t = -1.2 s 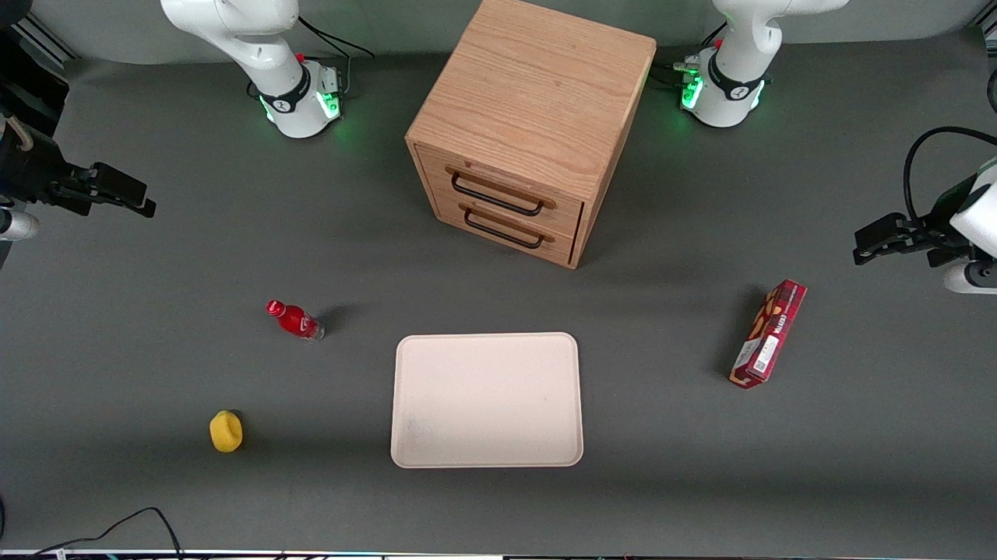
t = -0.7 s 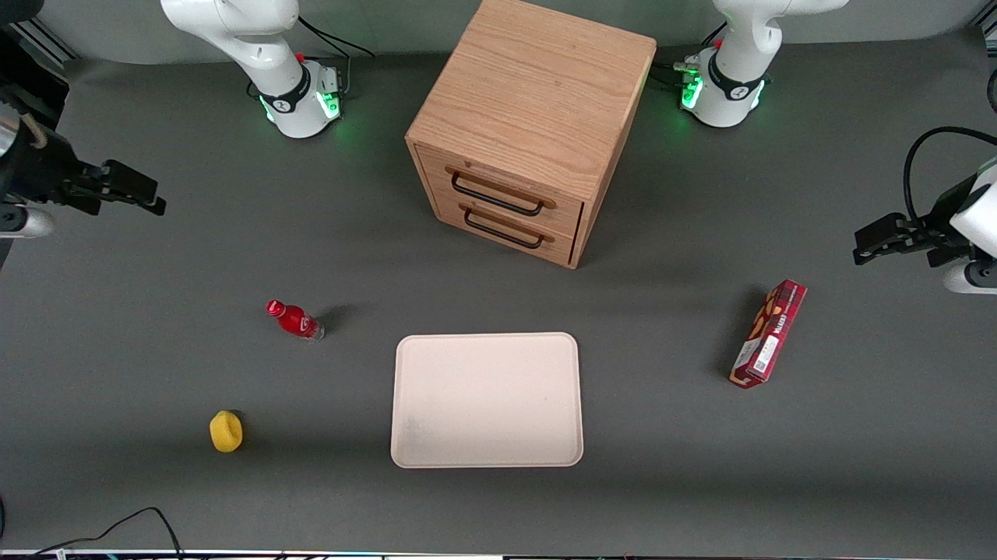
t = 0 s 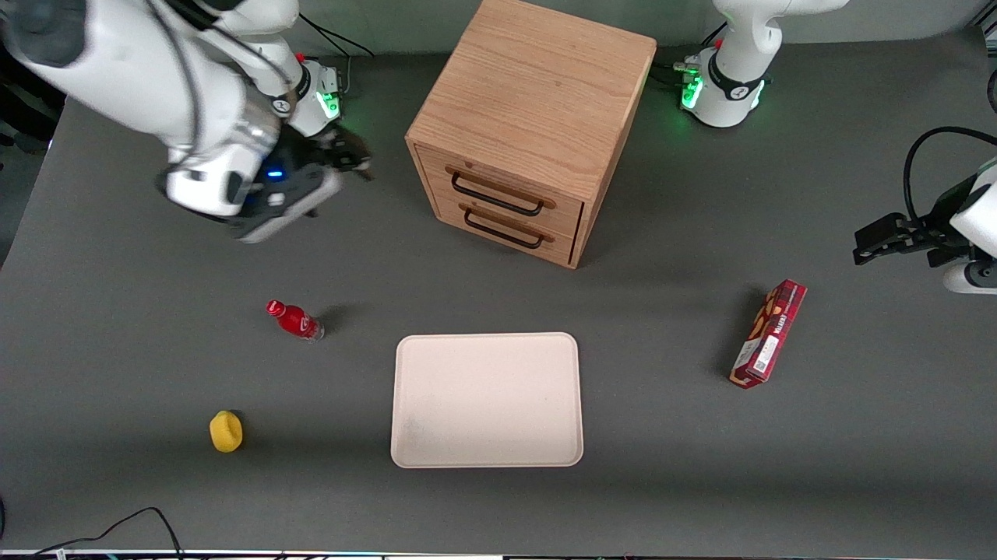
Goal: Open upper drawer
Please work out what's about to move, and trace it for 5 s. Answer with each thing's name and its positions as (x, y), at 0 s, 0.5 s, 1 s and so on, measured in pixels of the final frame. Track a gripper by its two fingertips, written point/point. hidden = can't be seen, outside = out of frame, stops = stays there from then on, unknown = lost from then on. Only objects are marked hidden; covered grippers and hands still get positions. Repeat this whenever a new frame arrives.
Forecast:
upper wooden drawer with black handle: (520, 138) (520, 138) (520, 138) (520, 138) (520, 138) (515, 150) (503, 179) (486, 214) (475, 239) stops
gripper: (314, 210)/(366, 177) (441, 209)/(478, 168) (462, 235)/(492, 193) (472, 235)/(500, 193) (471, 240)/(498, 199) (470, 260)/(493, 218) (447, 290)/(472, 248) (422, 329)/(451, 287) (404, 355)/(437, 315) (402, 360)/(436, 321) (360, 346)/(402, 302)

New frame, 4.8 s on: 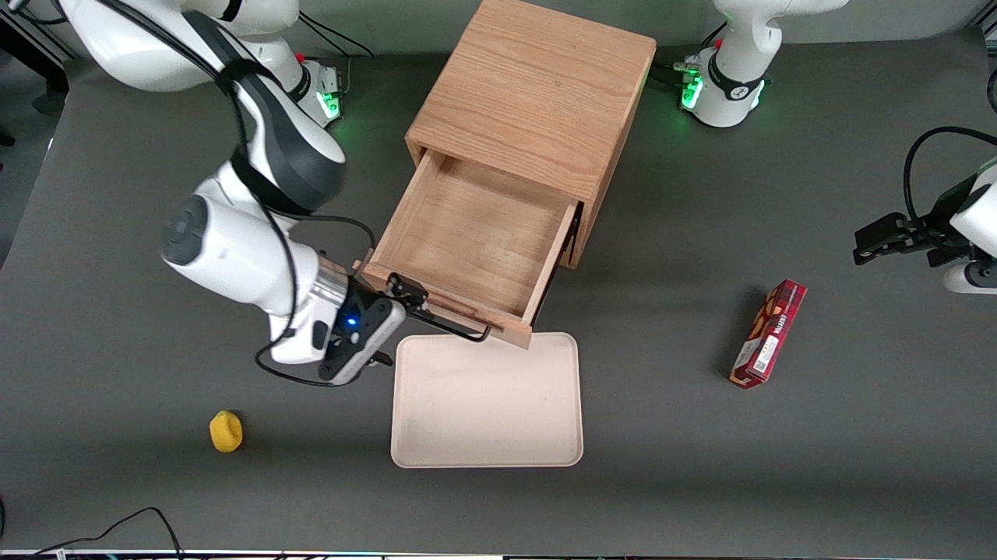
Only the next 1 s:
gripper: (393, 360)/(431, 318) (217, 296)/(268, 266) (130, 209)/(190, 210)

